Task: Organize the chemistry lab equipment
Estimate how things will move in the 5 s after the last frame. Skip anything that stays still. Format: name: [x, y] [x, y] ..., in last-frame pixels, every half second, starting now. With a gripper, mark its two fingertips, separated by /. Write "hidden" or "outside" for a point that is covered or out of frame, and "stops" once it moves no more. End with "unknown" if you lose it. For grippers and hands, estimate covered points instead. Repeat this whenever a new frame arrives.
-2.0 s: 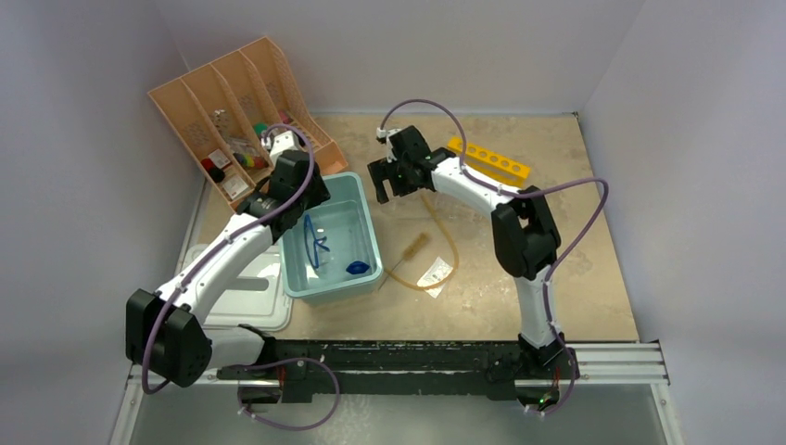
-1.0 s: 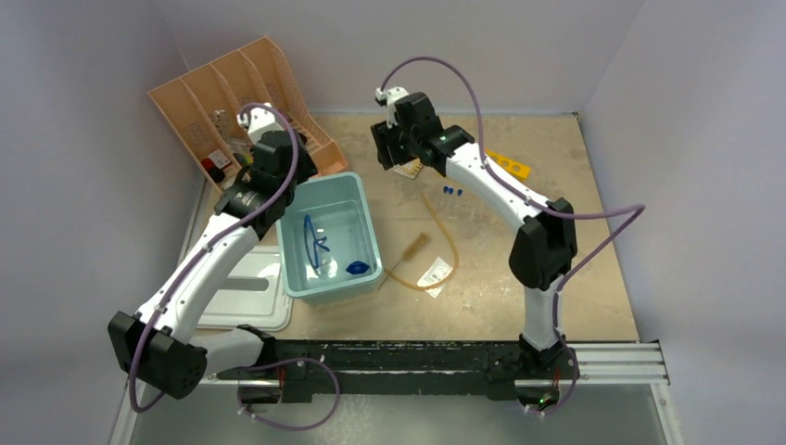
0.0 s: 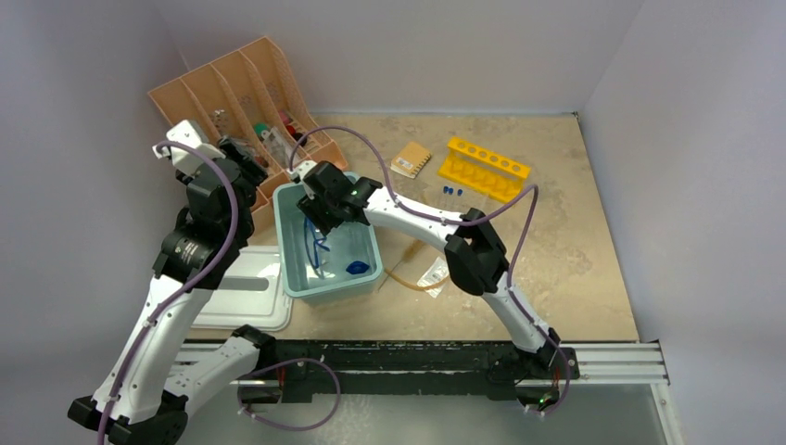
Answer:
tan rubber tubing: [437, 254] [437, 254] [437, 254] [437, 254] [437, 254] [437, 254] [437, 254] [437, 254] [437, 255] [445, 264] [447, 230]
robot's left gripper: [224, 167]/[245, 152] [226, 168]/[248, 154] [232, 168]/[254, 153] [234, 167]/[257, 153] [235, 163]/[267, 144] [266, 154]/[295, 138] [281, 155]/[307, 140] [284, 157]/[310, 142] [284, 158]/[310, 143] [280, 160]/[306, 145] [276, 161]/[303, 147]
robot's right gripper: [320, 226]/[335, 212] [319, 227]/[334, 213] [323, 226]/[338, 213] [314, 223]/[337, 204] [342, 176]/[371, 163] [439, 249]/[459, 249] [446, 252]/[455, 253] [450, 255]/[459, 256] [454, 259]/[454, 259] [461, 265]/[461, 265] [461, 211]/[461, 211]

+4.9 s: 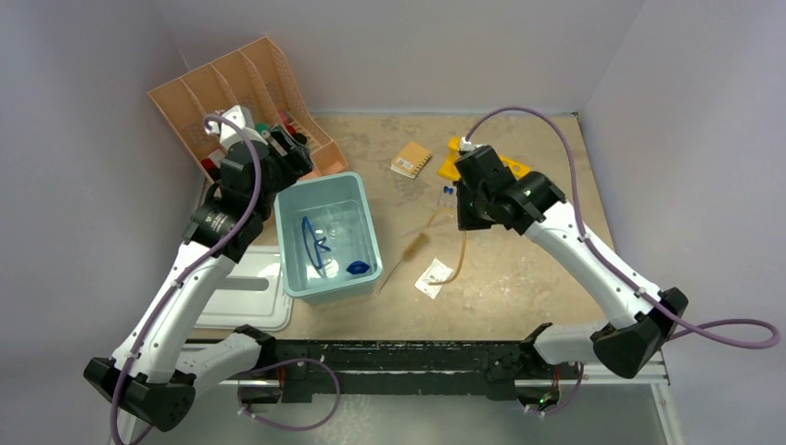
tan rubber tubing: [452, 240] [415, 174] [346, 195] [338, 213] [336, 226] [330, 247] [330, 270] stops
robot's left gripper: [278, 162]/[305, 148] [253, 142]/[282, 127] [236, 140]/[267, 123] [230, 144]/[260, 125] [231, 147]/[262, 129] [234, 150]/[265, 132] [235, 150]/[266, 132] [246, 154]/[279, 138] [249, 163]/[281, 148] [248, 177]/[279, 162] [244, 193]/[275, 178]
robot's right gripper: [462, 221]/[462, 221] [432, 137]/[432, 137] [349, 161]/[349, 161] [343, 190]/[343, 190] [334, 221]/[334, 221] [336, 261]/[336, 261] [322, 260]/[335, 247] [391, 201]/[409, 202] [398, 249]/[422, 254] [398, 253]/[411, 257] [397, 261]/[404, 264]

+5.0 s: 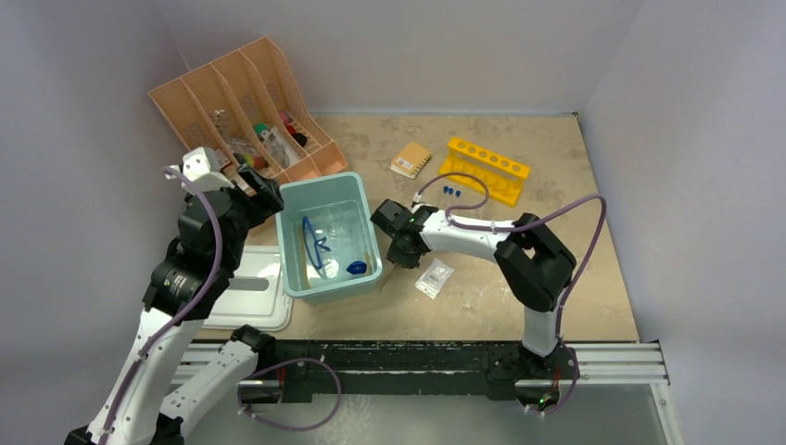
brown test tube brush: [408, 256] [401, 249] [390, 208] [361, 188] [355, 228] stops
robot's left gripper: [243, 194]/[275, 180] [242, 212]/[273, 198] [243, 209]/[274, 195] [247, 194]/[277, 178] [246, 192]/[275, 175] [241, 196]/[271, 179] [241, 197]/[270, 180] [252, 188]/[281, 172] [260, 179]/[290, 165] stops
robot's right gripper: [398, 260]/[403, 263] [404, 257]/[404, 257] [389, 209]/[389, 209] [350, 200]/[350, 200] [352, 229]/[352, 229] [354, 235]/[358, 235] [349, 233]/[358, 232] [356, 181]/[371, 181] [403, 191]/[425, 197] [413, 210]/[432, 219] [419, 216]/[431, 223]

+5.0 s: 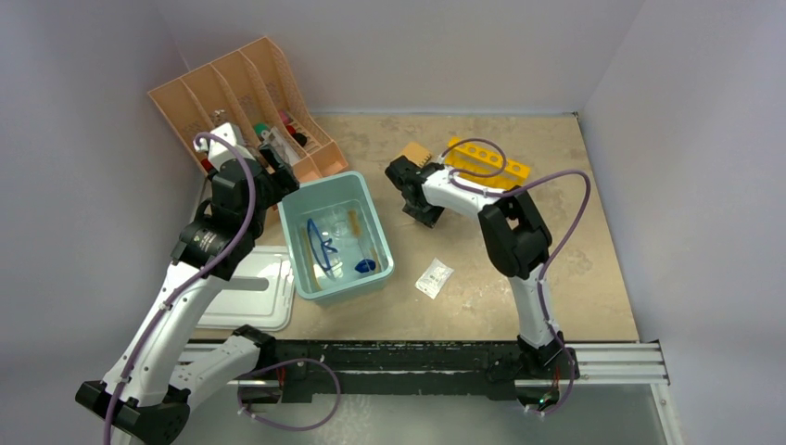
thin clear pipette: [419, 222] [422, 225] [427, 223] [432, 220] [408, 204] [367, 209] [367, 228] [370, 239] stops
robot's left gripper: [257, 180]/[287, 166] [256, 182]/[286, 168] [253, 182]/[284, 167] [253, 180]/[283, 166] [285, 181]/[314, 169] [287, 182]/[314, 167] [277, 183]/[305, 167] [269, 191]/[297, 175] [262, 195]/[291, 180] [261, 193]/[290, 177] [262, 189]/[292, 173]
robot's right gripper: [419, 216]/[431, 223] [428, 220]/[432, 223] [432, 227]/[433, 227] [431, 210]/[432, 211] [410, 188]/[411, 188] [362, 188]/[363, 187] [360, 216]/[360, 216] [360, 225]/[361, 225] [360, 225]/[367, 224] [347, 206]/[358, 203] [402, 177]/[424, 181]

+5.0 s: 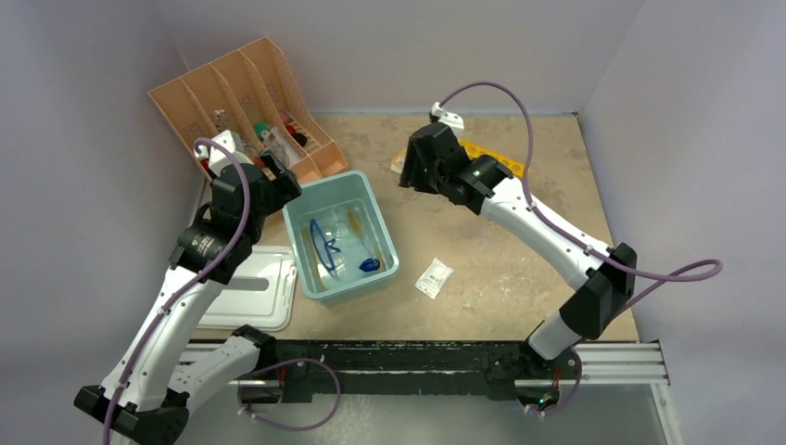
small white packet: [434, 278] [434, 278] [437, 279] [436, 273] [426, 250] [405, 208] [378, 204] [375, 204] [368, 207] [363, 221] [358, 237]
robot's left gripper: [262, 189]/[292, 174] [271, 177]/[300, 163] [276, 176]/[305, 162] [282, 176]/[310, 162] [321, 173]/[342, 161] [349, 196]/[366, 184] [363, 204]/[372, 198] [344, 202]/[355, 196] [362, 198]/[365, 197] [350, 220]/[351, 219] [353, 230]/[354, 229]
robot's right gripper: [401, 177]/[423, 180] [426, 257]/[454, 260] [427, 274]/[453, 275] [433, 273]/[439, 273] [428, 257]/[431, 257] [406, 203]/[408, 203] [373, 200]/[375, 200] [373, 201]/[375, 200] [366, 204]/[368, 203] [392, 193]/[418, 189] [443, 190]/[472, 192]

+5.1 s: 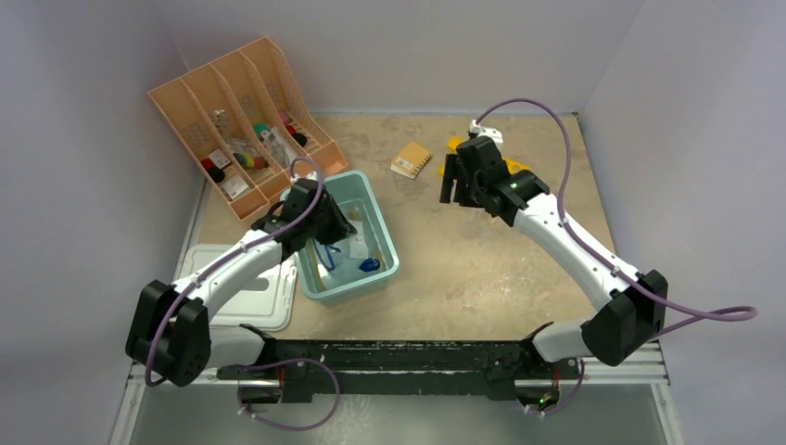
small white packet: [357, 238] [349, 252] [349, 252] [349, 252] [349, 252] [349, 252] [350, 252] [353, 251] stops
clear plastic beaker: [476, 209] hidden [476, 209] [455, 200] [394, 191] [344, 242] [352, 261] [366, 260] stops
robot's left gripper: [353, 231]/[355, 230] [330, 229]/[344, 222] [323, 209]/[338, 203] [310, 206]/[327, 198] [265, 192]/[292, 174] [243, 217]/[266, 195] [248, 249]/[269, 227] [248, 252]/[270, 229] [249, 251]/[263, 236] [257, 253]/[264, 244] [257, 246]/[259, 244]
robot's right gripper: [447, 192]/[476, 195] [467, 215]/[481, 216] [473, 214]/[474, 214] [469, 204]/[470, 204] [399, 175]/[399, 175] [350, 236]/[350, 235] [355, 251]/[355, 250] [362, 257]/[368, 250] [354, 236]/[362, 227] [355, 231]/[363, 222] [356, 228]/[363, 220]

